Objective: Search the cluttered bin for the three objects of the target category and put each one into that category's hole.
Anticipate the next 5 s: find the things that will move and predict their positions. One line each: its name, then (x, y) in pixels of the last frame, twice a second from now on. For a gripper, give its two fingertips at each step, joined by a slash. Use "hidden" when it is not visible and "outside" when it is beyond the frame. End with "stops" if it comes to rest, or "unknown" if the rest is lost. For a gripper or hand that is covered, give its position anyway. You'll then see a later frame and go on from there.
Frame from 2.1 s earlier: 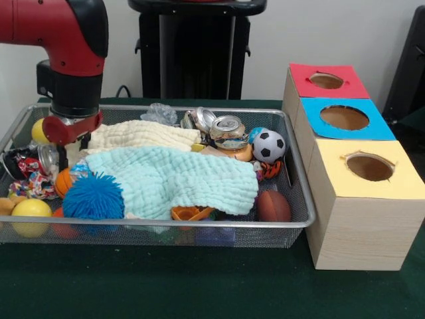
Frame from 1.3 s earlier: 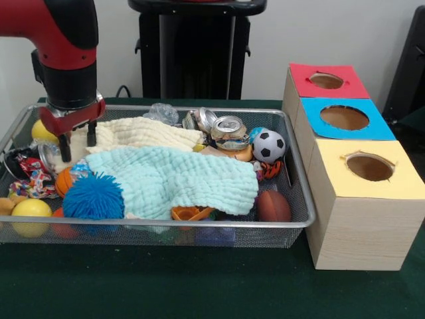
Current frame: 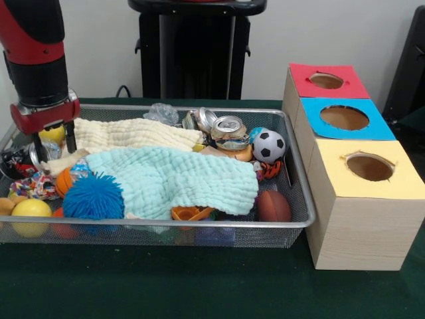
crushed red cola can: (21, 161) (21, 163) (22, 164) (26, 164) (28, 163) (27, 163) (28, 164) (29, 164) (30, 161) (31, 157) (34, 153)
gripper: (68, 154)/(47, 162) (71, 160)/(50, 169) (69, 166)/(47, 175) (63, 172)/(40, 180) (51, 178)/(27, 186) (40, 185)/(16, 192) (25, 193)/outside (31, 194)/(7, 201) (33, 189)/(10, 196) (35, 183)/(13, 190) (43, 180)/(22, 188)

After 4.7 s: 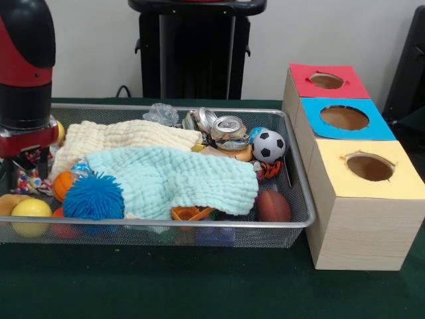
crumpled multicolored wrapper: (33, 182) (35, 180) (37, 177) (39, 175) (53, 137) (77, 110) (131, 91) (192, 75) (282, 80) (339, 104) (346, 120)
crushed red cola can: (32, 155) (35, 152) (37, 151) (39, 148) (56, 130) stops
gripper: (38, 181)/(17, 189) (41, 180)/(24, 186) (35, 182)/(35, 182) (40, 178)/(40, 178) (49, 138)/(49, 138) (71, 105)/(71, 105) (130, 88)/(130, 88) (184, 70)/(184, 70) (285, 77)/(285, 77) (347, 102)/(347, 102) (337, 123)/(337, 123)

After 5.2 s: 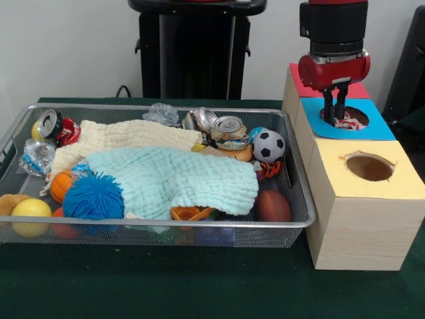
crumpled multicolored wrapper: (343, 122) (344, 118) (345, 115) (347, 113) (352, 112) (355, 134) (349, 161) (355, 163) (359, 166) (364, 170) (372, 173)
gripper: (333, 124)/(333, 124) (335, 116)/(335, 116) (338, 111)/(338, 111) (338, 106)/(338, 106) (344, 103)/(344, 103) (343, 127)/(343, 127) (338, 153)/(338, 153) (348, 157)/(348, 157) (351, 158)/(351, 158) (357, 167)/(357, 167) (368, 172)/(368, 172)

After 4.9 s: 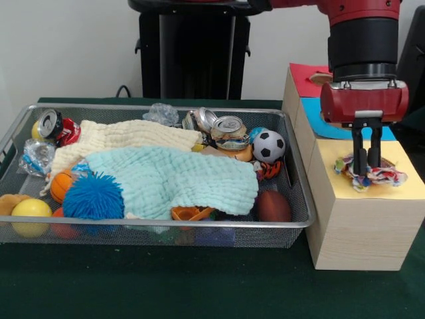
crumpled multicolored wrapper: (369, 173) (381, 171) (381, 171) (381, 170) (378, 170) (370, 174) (365, 178) (365, 179) hidden hidden hidden
gripper: (364, 172)/(364, 172) (378, 169)/(378, 169) (376, 171)/(376, 171) (376, 169)/(376, 169) (374, 169)/(374, 169) (358, 173)/(358, 173) (353, 177)/(353, 177) (352, 178)/(352, 178) (355, 179)/(354, 179) (369, 180)/(351, 181) (367, 180)/(353, 181)

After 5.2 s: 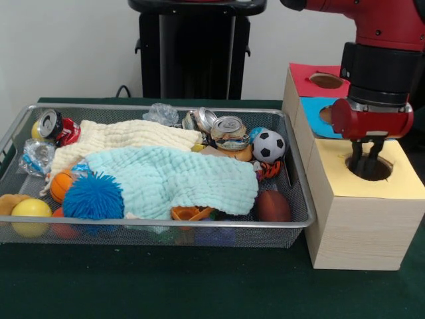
gripper: (361, 179)/(355, 180) (352, 175)/(352, 175) (353, 168)/(353, 168) (359, 133)/(359, 133) (333, 122)/(333, 122) (277, 128)/(277, 128) (207, 130)/(207, 130) (184, 127)/(159, 127) (201, 132)/(176, 135) (215, 136)/(191, 140) (204, 142)/(180, 147)

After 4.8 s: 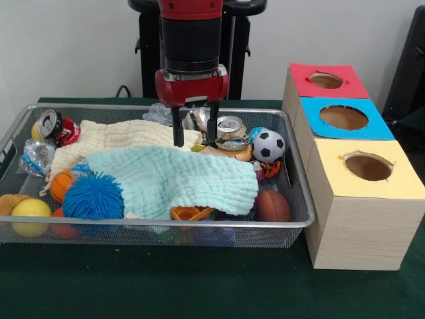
mint green cloth: (173, 181) (173, 181) (173, 181) (174, 181) (176, 180) (177, 179) (167, 173) (152, 157) (150, 151) (153, 129) (161, 110)
gripper: (205, 141)/(182, 145) (203, 149)/(181, 153) (216, 160)/(198, 166) (217, 161)/(199, 167) (208, 164)/(208, 164) (208, 164)/(208, 164) (174, 140)/(174, 140) (140, 101)/(140, 101) (143, 93)/(143, 93) (152, 75)/(152, 75) (171, 45)/(171, 45)

